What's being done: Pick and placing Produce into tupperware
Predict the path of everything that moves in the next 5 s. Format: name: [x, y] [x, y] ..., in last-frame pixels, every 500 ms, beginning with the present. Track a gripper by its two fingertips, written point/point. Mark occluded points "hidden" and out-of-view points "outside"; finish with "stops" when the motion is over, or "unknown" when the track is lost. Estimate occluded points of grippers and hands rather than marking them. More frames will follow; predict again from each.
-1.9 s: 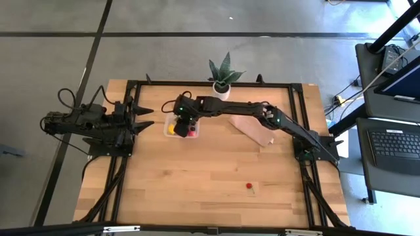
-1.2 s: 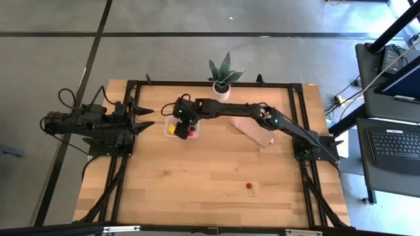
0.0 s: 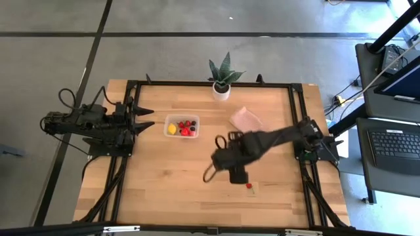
red cherry with green stem: [249, 186] hidden hidden hidden hidden hidden hidden hidden [192, 108] [176, 111] [177, 127]
robot's right gripper: [232, 166]/[232, 153] [243, 186]/[247, 176] [245, 193]/[250, 185] [247, 191]/[253, 184] [249, 190]/[253, 184] [251, 188]/[253, 185] [251, 187]/[252, 187] [228, 168]/[228, 168] [198, 107]/[198, 107] [180, 115]/[180, 115] [182, 130]/[182, 130]

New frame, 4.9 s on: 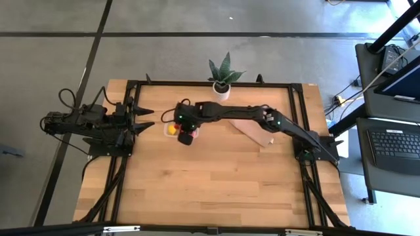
robot's left gripper: [155, 112]/[155, 123] [155, 112]/[155, 123] [155, 112]/[155, 123] [155, 112]/[155, 123] [151, 103]/[153, 113] [146, 94]/[150, 104] [142, 88]/[148, 97] [147, 94]/[154, 101] [159, 106]/[164, 114] [159, 103]/[165, 111] [152, 100]/[158, 107]
robot's right gripper: [182, 129]/[182, 129] [184, 131]/[184, 131] [182, 130]/[183, 129] [182, 116]/[182, 113] [212, 78]/[213, 75] [240, 63]/[242, 60] [270, 77]/[272, 75] [280, 90]/[282, 89] [284, 92]/[286, 91] [283, 95]/[285, 93] [285, 95]/[287, 94]

